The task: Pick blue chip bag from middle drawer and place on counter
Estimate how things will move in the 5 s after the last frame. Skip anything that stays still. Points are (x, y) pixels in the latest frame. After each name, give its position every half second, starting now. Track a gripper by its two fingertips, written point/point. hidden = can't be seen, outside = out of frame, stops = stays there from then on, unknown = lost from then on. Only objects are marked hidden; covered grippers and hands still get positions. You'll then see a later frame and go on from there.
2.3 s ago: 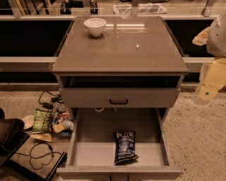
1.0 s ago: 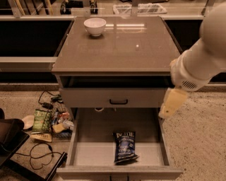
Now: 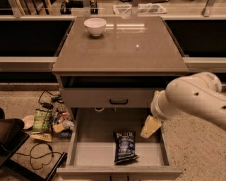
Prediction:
robot gripper: (143, 137)/(145, 127) (142, 140)/(144, 130) (136, 146)/(139, 136) (130, 152)/(134, 142) (127, 158)/(130, 147) (124, 160)/(127, 150) (120, 162)/(124, 152) (119, 160)/(123, 152) (118, 158)/(121, 151) (117, 156)/(121, 151) (116, 156)/(120, 151)

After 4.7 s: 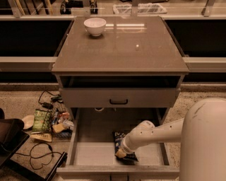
blue chip bag: (125, 146) (123, 145) (120, 142) (124, 133) (131, 122) (131, 99) (131, 76) (123, 57) (118, 48) (119, 40) (122, 28)
robot gripper: (117, 156)/(121, 151) (115, 154)/(119, 150) (113, 151)/(117, 146) (117, 142)/(120, 137) (122, 130)/(125, 126) (120, 107)/(123, 103) (118, 84)/(121, 80) (110, 65)/(113, 61) (106, 57)/(109, 53) (107, 48)/(110, 44) (111, 34)/(114, 30)

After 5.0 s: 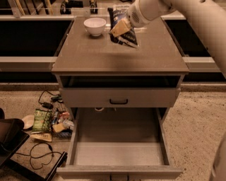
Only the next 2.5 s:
blue chip bag: (122, 28) (129, 32) (136, 35) (140, 38) (139, 40) (138, 41)
robot gripper: (111, 34)/(114, 30) (118, 36)/(120, 32) (124, 39)/(127, 35) (128, 41)/(131, 36) (126, 42)/(129, 36) (125, 43)/(128, 35)

